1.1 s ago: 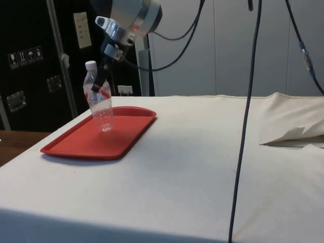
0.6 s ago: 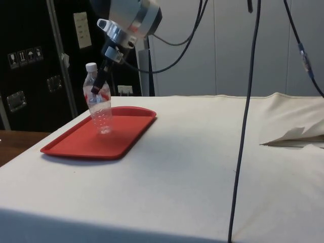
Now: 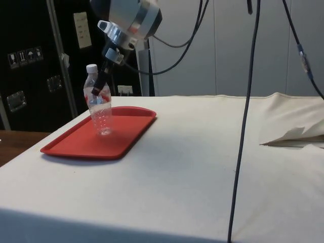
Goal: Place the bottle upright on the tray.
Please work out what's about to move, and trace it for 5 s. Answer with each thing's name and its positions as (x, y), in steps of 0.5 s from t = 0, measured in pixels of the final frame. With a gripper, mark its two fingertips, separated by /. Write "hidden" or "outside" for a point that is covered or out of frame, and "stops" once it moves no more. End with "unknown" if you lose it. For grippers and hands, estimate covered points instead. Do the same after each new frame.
black two-finger gripper: (95, 94)/(96, 90) (95, 95)/(97, 91) (95, 95)/(97, 91) (95, 95)/(97, 91) (95, 96)/(97, 88) (94, 97)/(98, 86) (97, 95)/(100, 84) (102, 92)/(104, 81) (109, 84)/(109, 74) (116, 76)/(114, 68) (118, 73)/(115, 66)

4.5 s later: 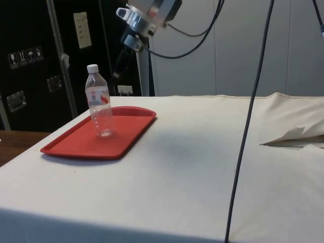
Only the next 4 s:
black two-finger gripper: (116, 76)/(114, 68) (118, 73)/(115, 66) (121, 71)/(116, 65) (124, 68)/(116, 63) (129, 70)/(118, 66) (135, 72)/(120, 67) (140, 73)/(124, 67) (147, 73)/(130, 64) (153, 70)/(133, 61)

